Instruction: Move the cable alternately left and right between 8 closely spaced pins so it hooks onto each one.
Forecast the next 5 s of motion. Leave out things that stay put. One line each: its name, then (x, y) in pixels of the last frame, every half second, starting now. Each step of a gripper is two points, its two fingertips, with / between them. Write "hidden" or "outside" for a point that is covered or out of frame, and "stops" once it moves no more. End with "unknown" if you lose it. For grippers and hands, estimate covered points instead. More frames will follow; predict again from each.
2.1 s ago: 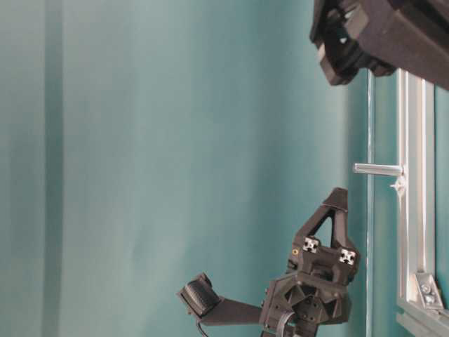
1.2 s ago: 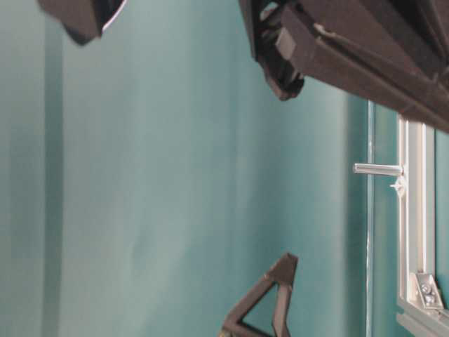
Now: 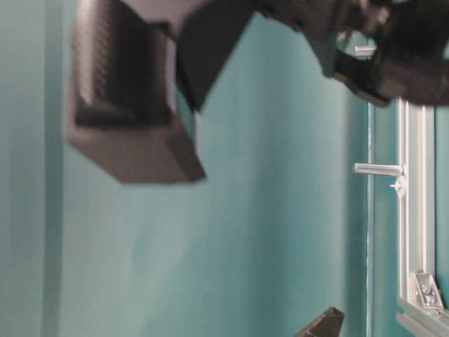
robot's left gripper: (324, 320)/(325, 321) (340, 335)/(341, 336) outside outside outside outside outside outside outside stops

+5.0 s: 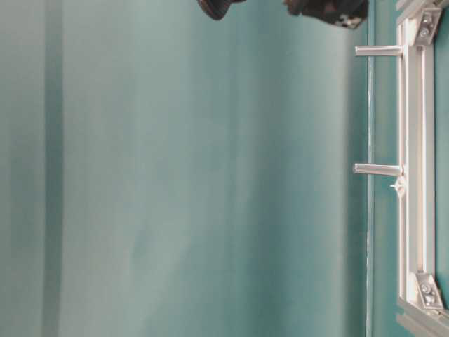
robot's right gripper: outside outside outside outside (433, 70)/(437, 50) (425, 119)/(430, 99) (447, 106)/outside outside outside outside outside

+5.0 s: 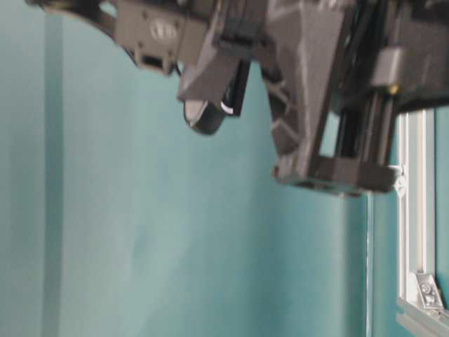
robot's right gripper: outside outside outside outside outside outside outside outside outside outside (447, 261)/outside

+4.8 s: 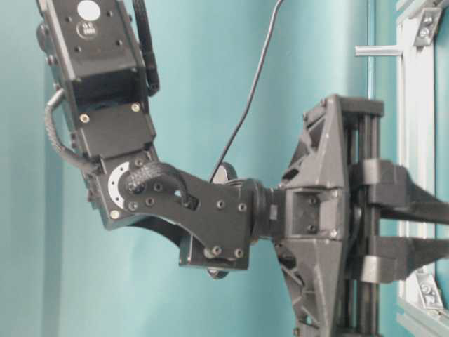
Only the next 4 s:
robot's right gripper: outside (424, 288)/(428, 268) outside/(439, 327) outside outside outside outside outside unknown

